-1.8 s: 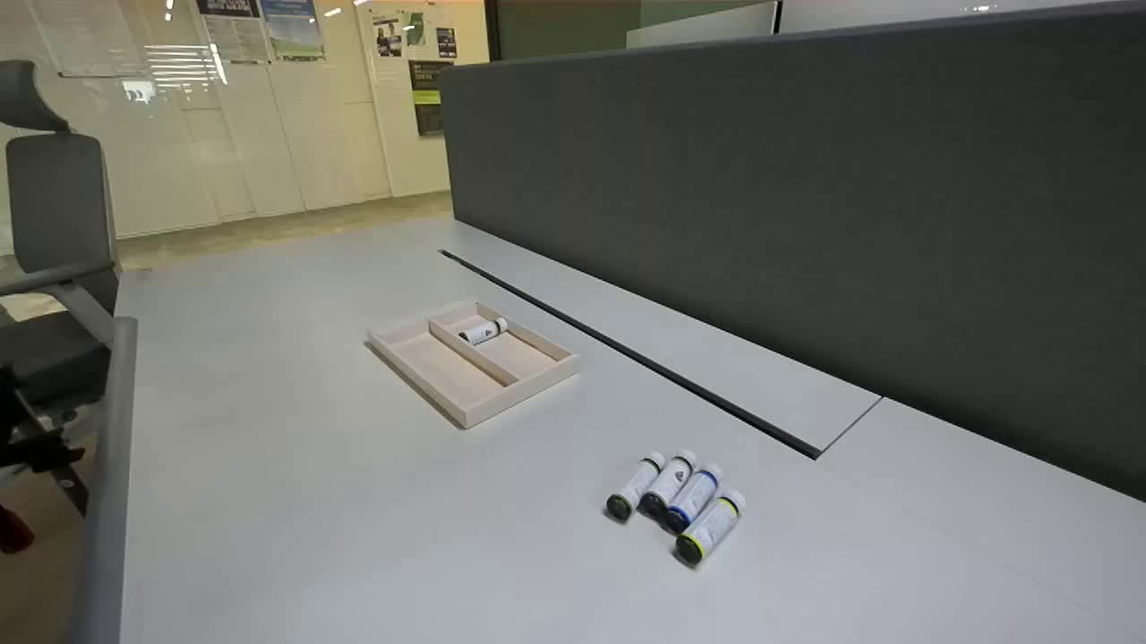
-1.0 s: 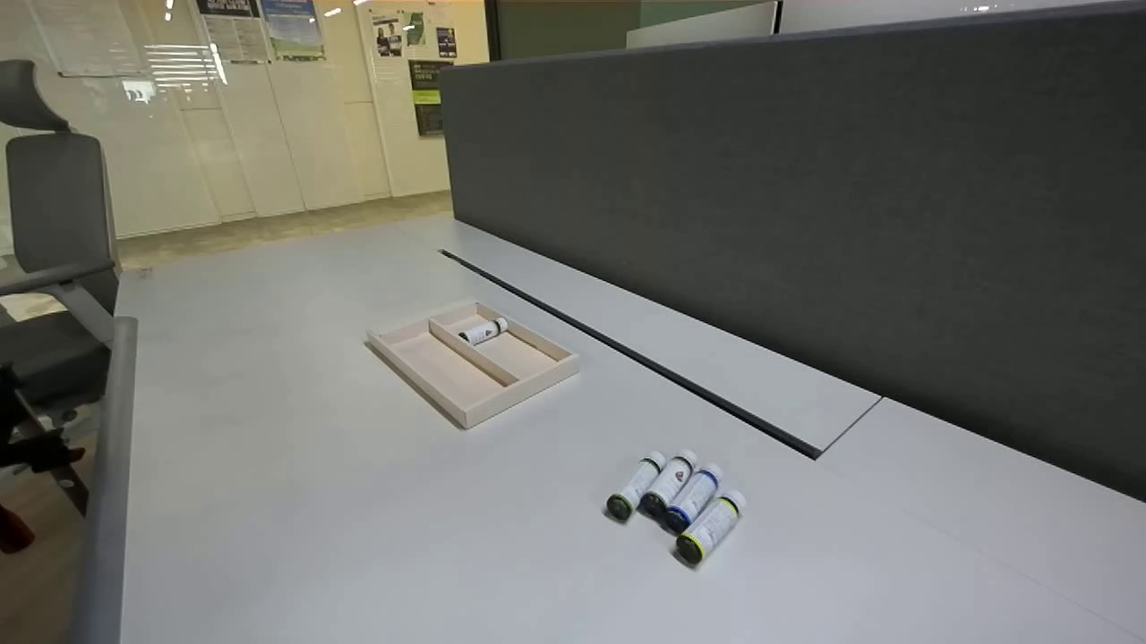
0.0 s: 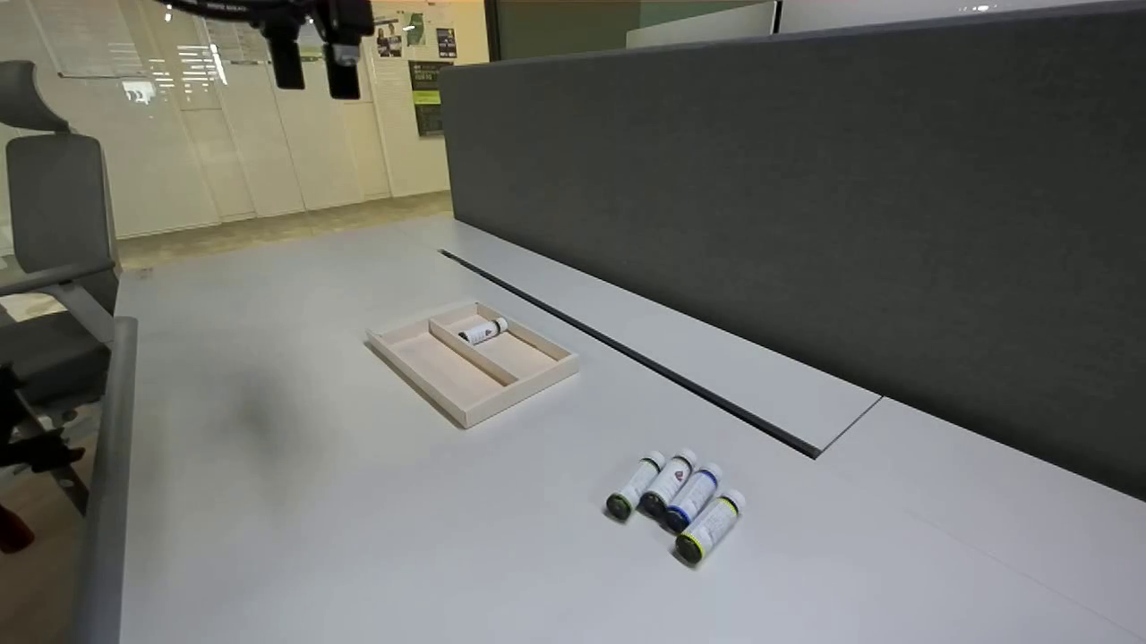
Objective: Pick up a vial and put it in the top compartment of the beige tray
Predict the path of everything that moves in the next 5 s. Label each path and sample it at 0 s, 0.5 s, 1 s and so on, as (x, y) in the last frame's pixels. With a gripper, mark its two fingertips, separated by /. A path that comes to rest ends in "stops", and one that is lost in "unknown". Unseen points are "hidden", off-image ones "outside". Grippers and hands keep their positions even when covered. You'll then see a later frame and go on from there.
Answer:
white vial with dark green cap: (636, 487) (636, 487) (636, 487) (636, 487) (636, 487) (636, 487) (636, 487) (636, 487) (636, 487) (634, 472) (629, 440)
gripper: (348, 95)/(296, 87) (381, 100)/(329, 92) (437, 106)/(387, 94) (584, 216)/(519, 203) (638, 359)/(559, 336) (633, 359)/(556, 332) (661, 426)/(585, 395) (662, 460)/(590, 425) (660, 473)/(591, 437) (644, 476)/(600, 452) (629, 473)/(610, 462)

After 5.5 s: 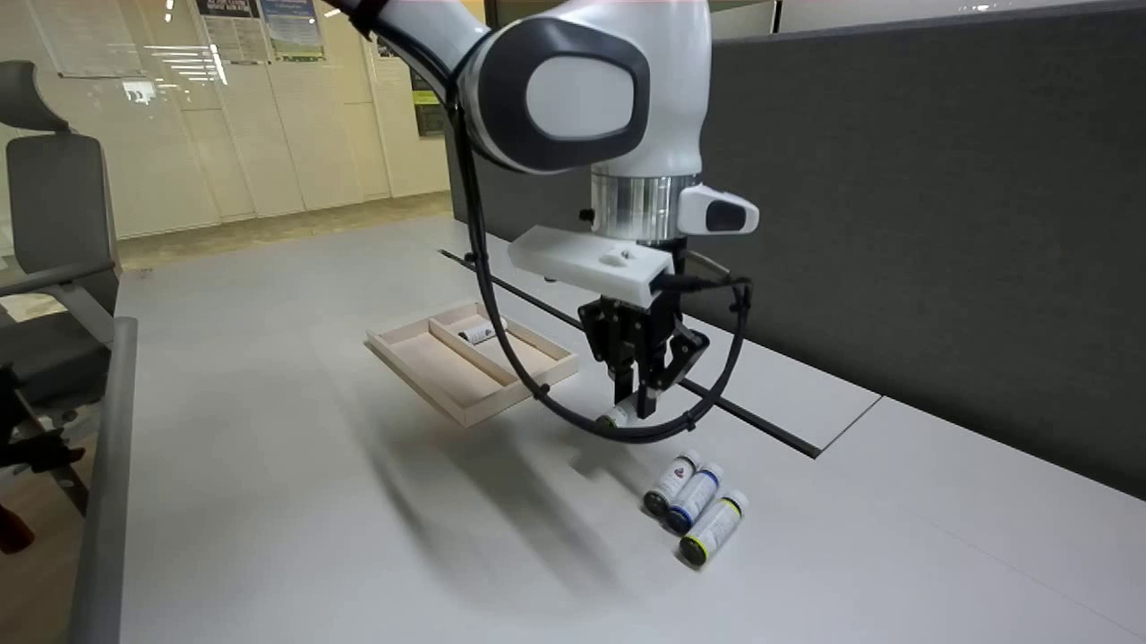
white vial with dark green cap: (625, 410) (596, 344) (565, 338) (532, 336) (516, 332) (513, 328) (511, 324) (503, 324) (489, 331) (486, 338) (486, 341)
gripper: (646, 415)/(626, 405) (617, 346)/(600, 339) (561, 320)/(549, 314) (533, 340)/(522, 333) (530, 338)/(519, 331) (524, 333)/(514, 326) (528, 324)/(517, 318) (524, 324)/(514, 318) (504, 330)/(494, 324) (500, 344)/(482, 333) (509, 324)/(490, 313)

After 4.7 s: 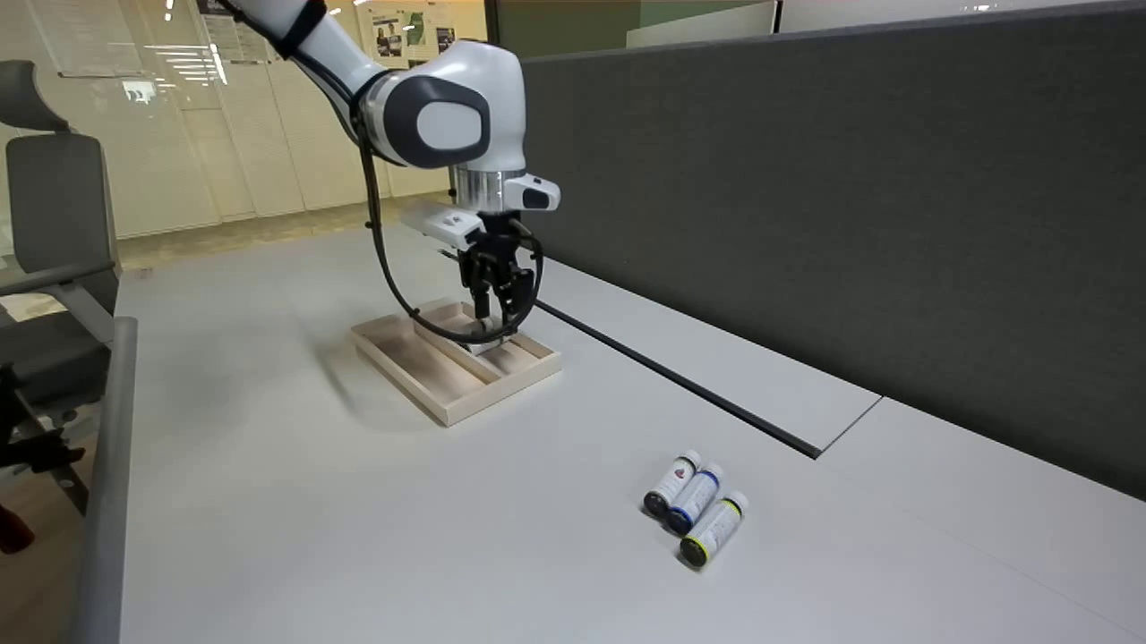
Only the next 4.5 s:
white vial with dark green cap: (485, 342) (487, 340) (485, 342) (482, 342) (482, 342) (482, 342) (478, 339) (469, 333) stops
gripper: (510, 333)/(484, 318) (504, 329)/(494, 324) (490, 349)/(490, 348) (485, 360)/(484, 360) (483, 342)/(483, 341) (487, 339)/(486, 339) (480, 340)/(480, 340) (467, 336)/(467, 336) (462, 328)/(462, 328) (476, 312)/(476, 312)

